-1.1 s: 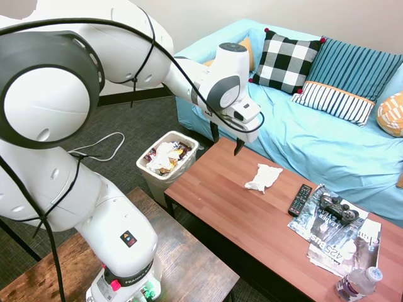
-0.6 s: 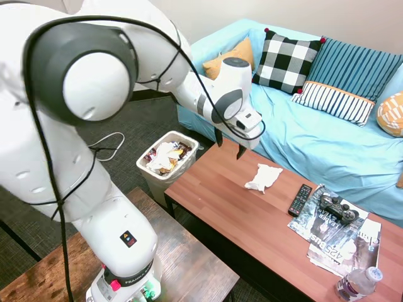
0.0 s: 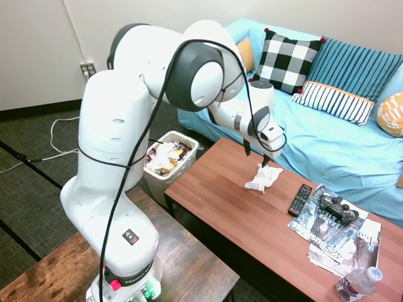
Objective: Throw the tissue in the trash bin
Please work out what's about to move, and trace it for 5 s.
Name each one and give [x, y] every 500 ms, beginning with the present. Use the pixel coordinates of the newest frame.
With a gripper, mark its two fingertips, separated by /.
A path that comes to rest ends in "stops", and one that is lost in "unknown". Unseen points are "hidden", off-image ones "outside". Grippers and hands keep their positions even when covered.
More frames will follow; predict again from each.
crumpled white tissue: [263, 177] [263, 177] [262, 178] [260, 179] [258, 178] [257, 173] [224, 157] [182, 138] [176, 140] [172, 143] [169, 146]
robot gripper: [248, 155]/[263, 167] [257, 166]/[270, 178] [260, 174]/[270, 185] [260, 176]/[267, 185] [261, 176]/[265, 182] [262, 169]/[265, 173] [227, 152]/[230, 155] [184, 132]/[187, 135] [176, 134]/[181, 136] [170, 137]/[178, 139] [166, 139]/[175, 141]

